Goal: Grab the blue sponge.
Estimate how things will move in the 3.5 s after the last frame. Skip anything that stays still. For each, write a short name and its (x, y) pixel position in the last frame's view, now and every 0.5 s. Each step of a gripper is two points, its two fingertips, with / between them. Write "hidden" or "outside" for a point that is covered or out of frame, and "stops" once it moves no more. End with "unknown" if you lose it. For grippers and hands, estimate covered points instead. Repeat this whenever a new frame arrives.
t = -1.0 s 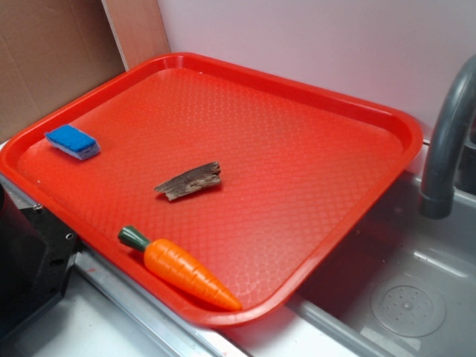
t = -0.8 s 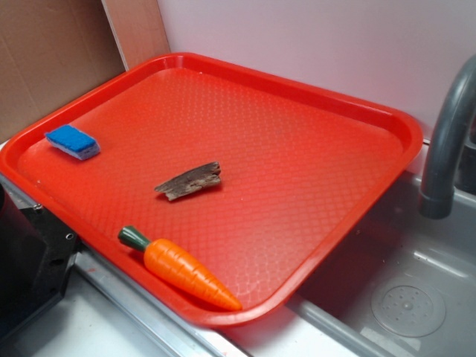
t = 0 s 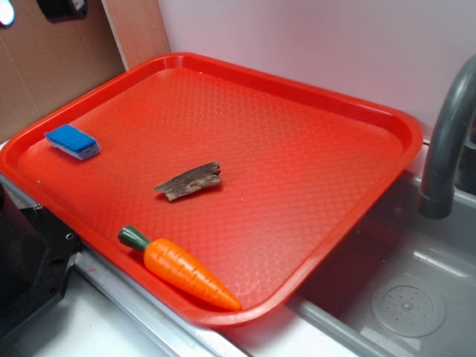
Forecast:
blue sponge: (73, 142) (73, 142) (73, 142) (73, 142) (69, 139) (59, 132) (81, 88) (110, 36)
robot's right gripper: (11, 23)/(70, 17) (4, 47)/(65, 32) (11, 65)/(70, 49) (42, 119)/(94, 101) (39, 158)/(85, 145) (48, 146)/(84, 138) (75, 65)/(112, 75) (121, 33)/(153, 48)

